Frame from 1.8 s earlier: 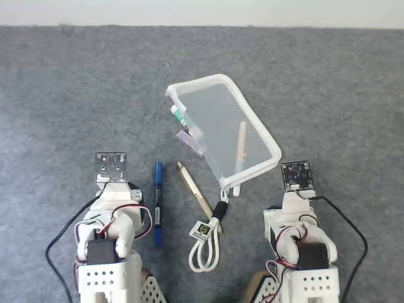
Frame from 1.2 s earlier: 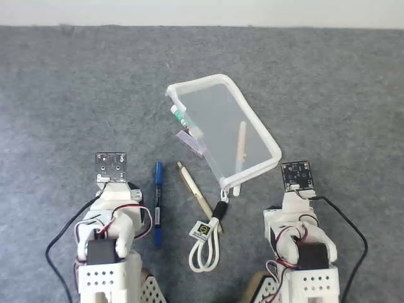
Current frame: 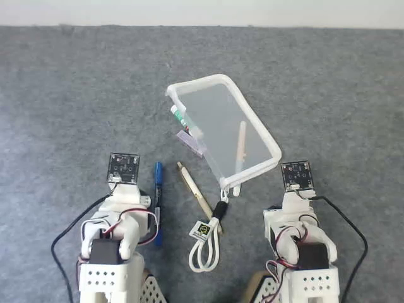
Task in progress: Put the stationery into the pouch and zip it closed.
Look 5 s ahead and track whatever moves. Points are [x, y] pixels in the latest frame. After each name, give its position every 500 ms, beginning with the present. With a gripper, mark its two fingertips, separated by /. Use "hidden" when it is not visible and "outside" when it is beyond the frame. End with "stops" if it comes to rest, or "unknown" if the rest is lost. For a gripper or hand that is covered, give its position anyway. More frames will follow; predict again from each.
translucent zipper pouch: [223, 131] [223, 131] [223, 131] [223, 131] [223, 131] [223, 131] [223, 131] [223, 131] [223, 127] [221, 122] [219, 119]
left gripper: [136, 191]/[140, 191] [129, 190]/[134, 191] [124, 191]/[129, 191] [124, 191]/[129, 191] [124, 191]/[129, 191] [124, 191]/[129, 191] [124, 191]/[129, 191] [124, 191]/[129, 191] [124, 191]/[129, 191] [116, 179]/[138, 177] [114, 165]/[149, 161]
right gripper: [275, 207]/[280, 206] [274, 202]/[279, 201] [264, 196]/[270, 193] [246, 200]/[260, 197] [228, 203]/[249, 200] [216, 207]/[241, 204] [213, 209]/[234, 207] [215, 210]/[225, 208] [214, 201]/[223, 199] [211, 183]/[220, 180] [209, 168]/[217, 163]

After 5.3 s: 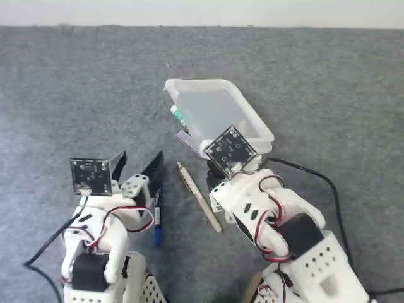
translucent zipper pouch: [218, 119] [215, 128] [215, 129] [209, 128] [205, 128] [200, 129] [185, 128] [179, 128] [181, 129] [182, 131] [179, 139]
left gripper: [125, 151]/[162, 151] [159, 153]/[195, 160] [168, 153]/[199, 165] [165, 152]/[182, 158] [163, 150]/[167, 152] [150, 147]/[155, 148] [132, 148]/[137, 149] [125, 151]/[136, 151] [125, 151]/[147, 152] [126, 152]/[154, 152] [129, 152]/[147, 154]
right gripper: [208, 163]/[216, 158] [204, 173]/[213, 167] [200, 175]/[209, 170] [200, 180]/[209, 175] [203, 183]/[211, 178] [214, 179]/[223, 173] [225, 173]/[233, 168] [229, 170]/[237, 165] [226, 169]/[235, 164] [223, 172]/[232, 166] [215, 187]/[224, 177]

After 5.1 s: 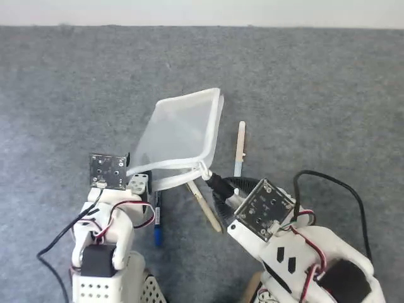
translucent zipper pouch: [179, 141] [169, 144] [160, 147] [153, 147] [150, 144] [146, 140] [140, 138] [131, 137] [122, 136] [119, 136] [119, 136]
left gripper: [129, 152]/[146, 155] [122, 151]/[134, 153] [114, 150]/[122, 151] [107, 146]/[113, 148] [102, 140]/[108, 141] [97, 133]/[103, 135] [90, 130]/[96, 132] [81, 132]/[87, 134] [72, 134]/[78, 135] [68, 134]/[74, 136] [68, 134]/[74, 136]
right gripper: [213, 191]/[223, 179] [224, 182]/[232, 174] [234, 174]/[241, 169] [241, 168]/[247, 165] [242, 166]/[247, 163] [243, 163]/[248, 161] [242, 159]/[250, 156] [237, 151]/[252, 148] [232, 144]/[255, 140] [231, 142]/[255, 138] [233, 144]/[253, 140]

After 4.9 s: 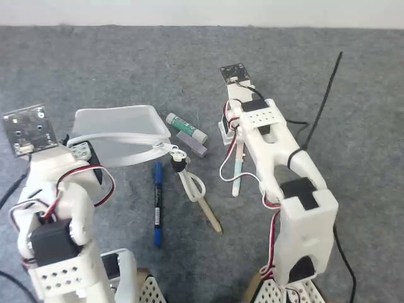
translucent zipper pouch: [119, 136] [119, 136] [119, 137] [119, 137] [119, 137] [119, 137] [119, 137] [120, 138] [120, 139] [124, 140] [131, 139]
peach and light blue pen: [239, 158] [239, 158] [239, 159] [237, 169] [235, 179] [227, 178] [217, 174] [206, 182] [188, 171] [167, 162] [152, 147]
left gripper: [68, 134]/[74, 136] [68, 134]/[74, 136] [68, 135]/[74, 136] [68, 135]/[74, 136] [68, 135]/[74, 136] [68, 135]/[74, 136] [68, 135]/[74, 136] [70, 137]/[76, 138] [70, 137]/[76, 139] [75, 136]/[80, 138] [85, 131]/[90, 133]
right gripper: [232, 144]/[254, 140] [234, 146]/[249, 143] [232, 142]/[241, 140] [230, 150]/[238, 148] [227, 158]/[235, 155] [217, 155]/[227, 151] [205, 149]/[217, 143] [191, 161]/[204, 151] [174, 157]/[188, 144] [156, 151]/[174, 137] [142, 138]/[163, 123]

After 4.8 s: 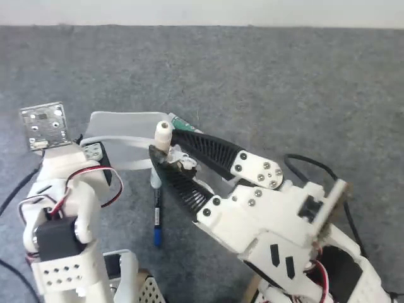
translucent zipper pouch: [129, 141] [134, 136] [137, 133] [138, 133] [138, 133] [137, 133] [137, 133] [137, 132] [136, 131] [124, 131] [108, 132]
peach and light blue pen: [160, 155] [140, 134] [129, 114] [127, 110] [132, 113] [141, 131] [149, 141] [150, 139] [149, 135] [138, 134] [124, 134]
left gripper: [82, 134]/[87, 136] [90, 127]/[95, 128] [91, 124]/[96, 125] [92, 123]/[97, 124] [92, 123]/[97, 124] [92, 124]/[97, 125] [92, 124]/[97, 125] [92, 124]/[97, 125] [92, 124]/[97, 125] [81, 127]/[86, 127] [66, 130]/[71, 130]
right gripper: [150, 146]/[172, 131] [129, 127]/[150, 112] [112, 102]/[131, 89] [107, 97]/[123, 85] [113, 100]/[126, 89] [124, 120]/[136, 109] [136, 137]/[145, 127] [139, 139]/[151, 125] [143, 139]/[156, 122] [157, 143]/[171, 127] [173, 149]/[189, 135]

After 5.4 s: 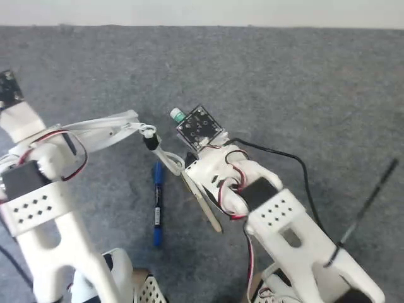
translucent zipper pouch: [96, 132] [83, 133] [81, 134] [81, 134] [81, 134] [81, 134] [86, 132] [106, 125] [112, 124] stops
peach and light blue pen: [112, 134] [99, 136] [96, 137] [96, 137] [96, 137] [96, 137] [101, 134] [121, 127] [128, 126] stops
white and beige pen: [199, 197] [199, 197] [199, 197] [198, 194] [201, 195] [207, 194] [218, 185] [219, 186] [216, 189] [209, 192] [201, 196]
left gripper: [55, 133]/[60, 132] [44, 137]/[49, 136] [42, 138]/[47, 136] [42, 138]/[47, 136] [42, 138]/[47, 136] [42, 138]/[47, 136] [47, 136]/[52, 134] [67, 129]/[72, 128] [73, 128]/[78, 127] stops
right gripper: [187, 153]/[203, 141] [181, 168]/[196, 156] [178, 178]/[193, 166] [176, 176]/[189, 165] [180, 175]/[189, 167] [185, 172]/[191, 166] [194, 160]/[201, 155] [195, 160]/[203, 155] [191, 161]/[201, 155] [182, 164]/[194, 155] [174, 169]/[184, 160]

